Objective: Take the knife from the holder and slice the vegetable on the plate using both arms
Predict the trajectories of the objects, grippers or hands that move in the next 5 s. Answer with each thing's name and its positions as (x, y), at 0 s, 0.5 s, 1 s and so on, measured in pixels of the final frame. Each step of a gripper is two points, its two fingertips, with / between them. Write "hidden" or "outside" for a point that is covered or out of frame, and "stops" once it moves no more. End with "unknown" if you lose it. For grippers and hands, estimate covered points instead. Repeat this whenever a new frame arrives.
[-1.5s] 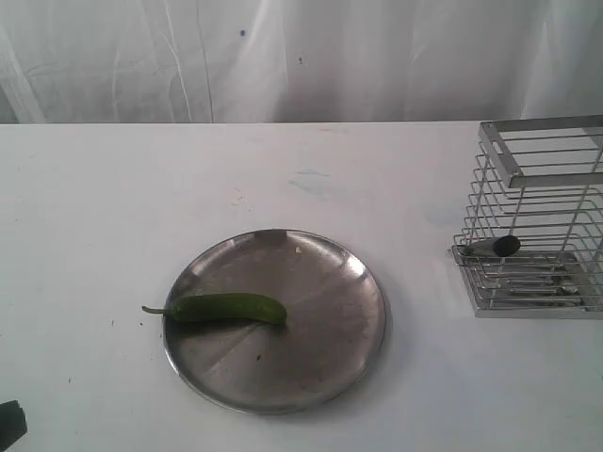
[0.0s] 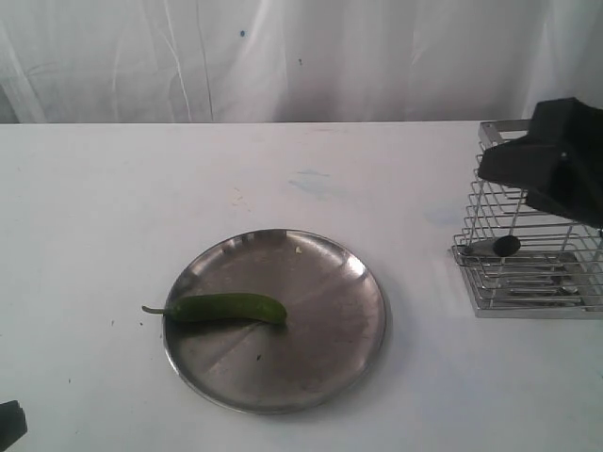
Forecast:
black knife: (492, 248) (492, 248) (492, 248) (492, 248) (492, 248) (473, 247) (468, 245) (477, 227) (493, 215) (526, 214) (526, 223)
wire knife holder: (541, 218) (541, 218) (541, 218) (541, 218) (541, 218) (511, 196) (488, 196) (480, 192) (475, 190) stops
robot's right gripper: (484, 165)/(529, 192) (460, 163)/(497, 197) (532, 251)/(577, 292) (510, 237)/(549, 280) (467, 230)/(505, 268) (473, 238)/(491, 253) (467, 236)/(484, 243) (462, 213)/(480, 214) (498, 199)/(517, 197) (547, 193)/(569, 190) (561, 202)/(583, 196)

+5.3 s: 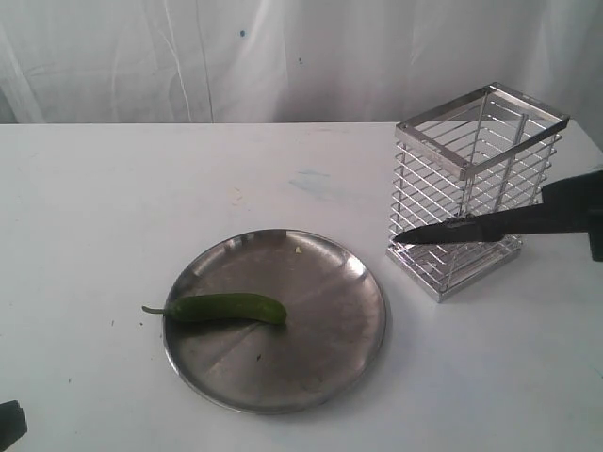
black knife: (512, 223) (460, 249) (408, 275) (371, 304) (358, 329) (351, 336) (351, 336) (350, 333) (350, 336) (353, 339) (327, 328)
robot's right gripper: (548, 205)/(569, 199) (468, 192)/(488, 185) (383, 256)/(400, 248) (367, 312)/(383, 305) (378, 372)/(392, 364) (370, 388)/(384, 379) (370, 389)/(384, 381) (368, 389)/(382, 380) (369, 408)/(391, 391) (374, 403)/(387, 393) (376, 405)/(392, 394)

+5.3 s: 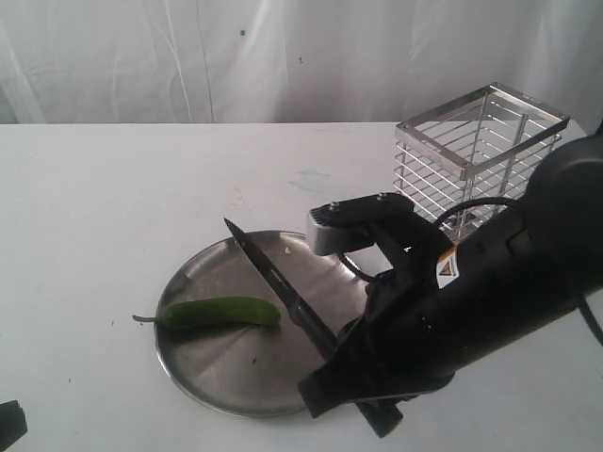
black knife: (307, 321) (300, 298) (300, 292) (307, 300) (298, 278) (321, 287) (354, 306) (386, 325) (366, 308) (340, 306) (321, 300)
round steel plate: (268, 323) (268, 323) (268, 323) (268, 323) (268, 323) (271, 323) (275, 322) stops
green pepper: (217, 312) (217, 312) (217, 312) (217, 312) (217, 312) (227, 319) (240, 327) (253, 336) (245, 336) stops
robot's left gripper: (21, 415)/(24, 419) outside (72, 329)/(110, 365) (158, 269)/(190, 302) (180, 290)/(191, 332) (200, 299)/(210, 334) (204, 305)/(223, 324) (228, 333)/(262, 354) (225, 289)/(267, 314) (210, 264)/(252, 292) (210, 251)/(252, 278)
robot's right gripper: (332, 395)/(350, 385) (312, 367)/(330, 359) (320, 362)/(338, 353) (325, 374)/(343, 364) (311, 343)/(329, 334) (311, 344)/(329, 335) (392, 331)/(408, 320) (421, 377)/(435, 362) (401, 356)/(413, 340) (371, 340)/(381, 325) (358, 343)/(367, 328)

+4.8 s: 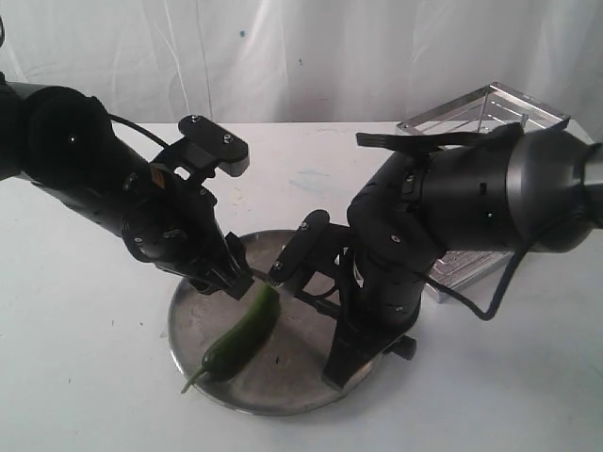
black knife: (326, 306) (315, 296) (314, 301) (315, 302) (316, 302) (317, 303) (321, 304) (323, 306) (324, 311) (327, 313) (330, 317)
green pepper: (241, 336) (241, 336) (239, 337) (239, 337) (239, 337) (240, 336) (251, 331) (259, 331) (257, 346) (260, 350) (263, 353)
robot's left gripper: (209, 252)/(252, 279) (210, 251)/(253, 277) (215, 247)/(257, 273) (208, 240)/(211, 241) (255, 251)/(257, 251) (253, 257)/(256, 257) (265, 260)/(267, 260) (267, 295)/(269, 295) (266, 259)/(268, 259) (262, 262)/(265, 263) (261, 278)/(264, 278)
robot's right gripper: (364, 346)/(373, 331) (352, 335)/(361, 320) (352, 339)/(360, 324) (354, 341)/(362, 326) (354, 341)/(362, 326) (355, 343)/(363, 328) (355, 343)/(363, 328) (362, 347)/(370, 332) (362, 352)/(370, 337) (370, 348)/(377, 332) (376, 358)/(383, 342)

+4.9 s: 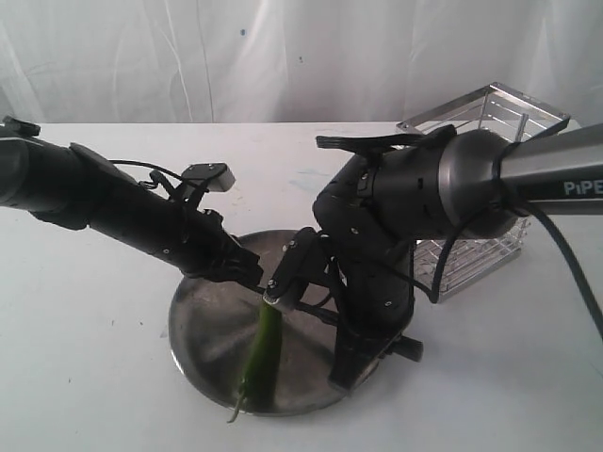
black knife: (329, 316) (337, 322) (346, 327) (352, 327) (352, 305) (339, 310) (343, 345) (354, 350) (354, 345) (352, 343) (348, 343)
green pepper: (263, 352) (264, 355) (266, 357) (268, 359) (276, 359) (279, 359) stops
robot's left gripper: (261, 276)/(263, 276) (265, 281)/(267, 281) (263, 307)/(265, 307) (266, 308)/(268, 308) (238, 254)/(240, 255) (237, 256)/(239, 257) (239, 257)/(241, 257) (273, 279)/(291, 281) stops
robot's right gripper: (375, 357)/(381, 341) (380, 360)/(387, 344) (388, 364)/(395, 348) (405, 374)/(411, 357) (407, 356)/(414, 340) (381, 359)/(391, 345) (391, 414)/(403, 399) (392, 419)/(404, 404) (393, 402)/(405, 388) (393, 403)/(405, 388) (386, 399)/(397, 385)

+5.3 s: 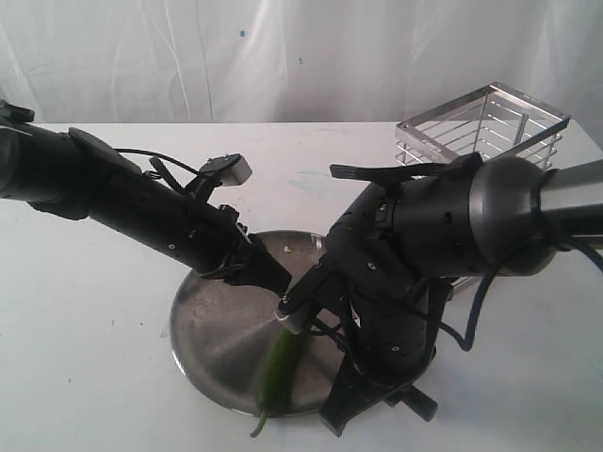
black knife: (347, 345) (347, 345) (351, 347) (358, 354) (360, 356) (364, 359) (366, 361) (369, 363) (370, 363) (370, 363) (376, 367)
round steel plate: (282, 323) (282, 323) (283, 323) (285, 324) (285, 326) (286, 330) (288, 332) (294, 337) (294, 337) (295, 338) (301, 339)
green pepper: (283, 362) (283, 362) (285, 362) (290, 364) (289, 366) (290, 370) (292, 373) (299, 380) (299, 381) (299, 381) (290, 382)
robot's left gripper: (275, 281)/(293, 283) (284, 277)/(298, 277) (286, 277)/(300, 278) (299, 319)/(314, 320) (279, 268)/(293, 270) (280, 278)/(294, 280) (288, 320)/(302, 322) (266, 288)/(286, 292) (268, 361)/(296, 381) (281, 359)/(316, 382) (286, 362)/(313, 373)
robot's right gripper: (387, 404)/(398, 389) (387, 403)/(399, 389) (387, 403)/(399, 389) (393, 407)/(404, 392) (397, 409)/(408, 394) (405, 415)/(416, 399) (405, 415)/(416, 399) (409, 418)/(420, 402) (410, 418)/(420, 402) (410, 419)/(421, 403) (421, 424)/(431, 407)

